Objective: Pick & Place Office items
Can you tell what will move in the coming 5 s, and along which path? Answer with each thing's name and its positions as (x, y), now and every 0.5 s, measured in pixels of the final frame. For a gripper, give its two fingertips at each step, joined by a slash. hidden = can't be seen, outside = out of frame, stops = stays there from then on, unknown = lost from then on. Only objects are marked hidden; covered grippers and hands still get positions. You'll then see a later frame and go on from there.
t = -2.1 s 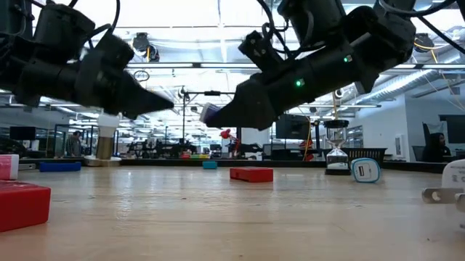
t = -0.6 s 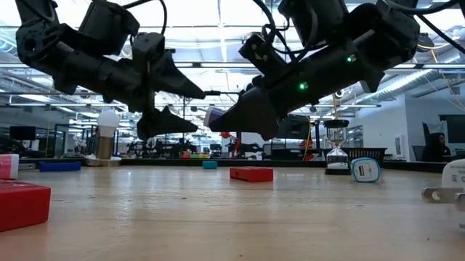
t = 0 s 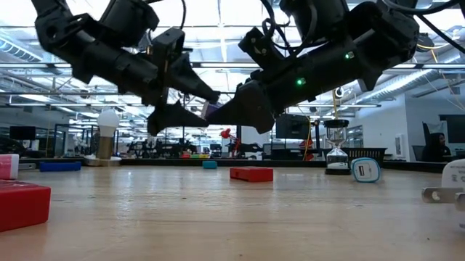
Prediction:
purple USB charger cube: (214, 113) (214, 112) (217, 109) (202, 114) (199, 126) (205, 141) (211, 156) (211, 164) stops
robot's left gripper: (210, 123)/(218, 99) (212, 118)/(216, 104) (215, 116)/(218, 103) (199, 117)/(203, 110) (200, 139)/(203, 139) (203, 157)/(204, 158) (205, 158)/(205, 159) (205, 157)/(206, 159) (194, 134)/(191, 134) (173, 109)/(173, 109) (161, 109)/(160, 108)
robot's right gripper: (208, 118)/(213, 114) (207, 115)/(213, 111) (212, 120)/(222, 113) (225, 120)/(237, 106) (231, 117)/(233, 115) (233, 117)/(233, 117) (233, 117)/(233, 117) (233, 117)/(233, 117) (237, 126)/(237, 125) (235, 111)/(238, 111) (226, 108)/(238, 113)

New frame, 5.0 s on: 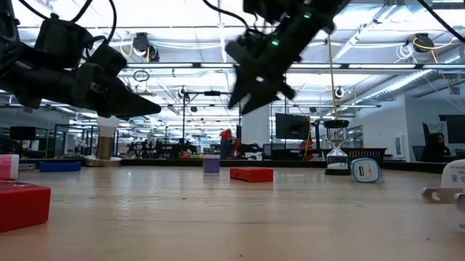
purple USB charger cube: (211, 164) (211, 164) (211, 164) (221, 158) (263, 129) (327, 112) (356, 139) hidden hidden hidden hidden
robot's right gripper: (226, 108)/(238, 113) (206, 130)/(225, 136) (201, 152)/(220, 156) (205, 163)/(216, 164) (250, 122)/(258, 121) (332, 117)/(342, 117) (347, 143)/(358, 143) (350, 155)/(360, 155) (351, 159)/(363, 158) (345, 152)/(360, 152) (361, 142)/(366, 141)

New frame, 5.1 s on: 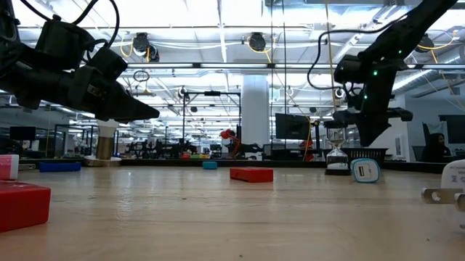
purple USB charger cube: hidden hidden hidden hidden hidden hidden (332, 135) (294, 143) (280, 160) (278, 163) (278, 163)
robot's right gripper: (363, 145)/(364, 145) (358, 157)/(358, 157) (356, 143)/(356, 143) (354, 152)/(363, 151) (352, 162)/(364, 161) (354, 158)/(363, 157) (334, 133)/(341, 133) (274, 153)/(279, 152) (271, 156)/(279, 153) (278, 154)/(287, 153) (278, 154)/(286, 154)

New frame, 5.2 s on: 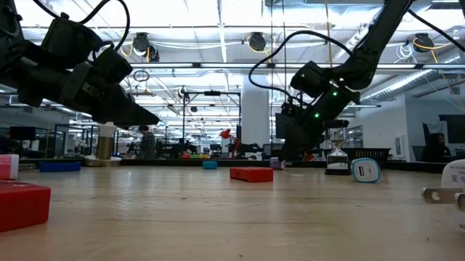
purple USB charger cube: (278, 163) (278, 163) (289, 146) (324, 149) (331, 157) (327, 163) (325, 164) (325, 164) (325, 164) (324, 163) (329, 158)
robot's right gripper: (277, 159)/(285, 158) (277, 164)/(282, 162) (290, 155)/(293, 154) (334, 150)/(333, 149) (340, 155)/(338, 154) (331, 161)/(329, 159) (322, 154)/(322, 150) (319, 151)/(325, 148) (316, 163)/(322, 160) (319, 165)/(325, 163) (315, 152)/(319, 151)

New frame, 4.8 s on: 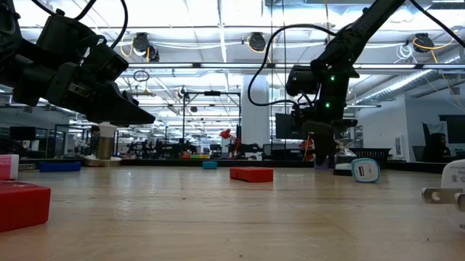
purple USB charger cube: (323, 162) (338, 153) (354, 144) hidden hidden hidden hidden hidden hidden hidden hidden
robot's left gripper: (154, 120)/(152, 119) (154, 120)/(152, 119) (154, 119)/(152, 118) (154, 120)/(152, 119) (154, 120)/(152, 119) (154, 120)/(152, 119) (153, 125)/(150, 124) (156, 123)/(154, 122) (167, 115)/(167, 115) (185, 106)/(185, 106) (195, 98)/(193, 95)
robot's right gripper: (318, 164)/(321, 162) (344, 128)/(351, 128) (355, 151)/(363, 150) (355, 161)/(363, 160) (352, 161)/(363, 160) (348, 140)/(361, 138) (324, 105)/(325, 105) (294, 67)/(294, 67) (302, 48)/(303, 48) (309, 41)/(309, 42) (308, 34)/(308, 34)

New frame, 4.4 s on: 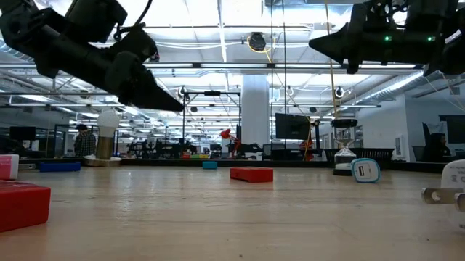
red rectangular plastic piece: (251, 174) (251, 174) (251, 174) (252, 174) (258, 176) (270, 178) (281, 180) (288, 181) stops
robot's left gripper: (184, 108)/(184, 108) (192, 100)/(192, 99) (233, 128)/(225, 130) (259, 160)/(242, 165) (251, 183)/(235, 186) (254, 166)/(243, 168) (286, 180)/(275, 186) (226, 141)/(212, 140) (166, 109)/(166, 109) (167, 115)/(165, 114) (168, 115)/(167, 114)
robot's right gripper: (309, 41)/(309, 41) (308, 34)/(308, 34) (308, 34)/(308, 34) (308, 35)/(308, 35) (308, 36)/(308, 36) (304, 40)/(304, 41) (296, 66)/(296, 66) (298, 95)/(300, 99) (291, 131)/(295, 136) (264, 133)/(270, 142) (275, 104)/(276, 105)

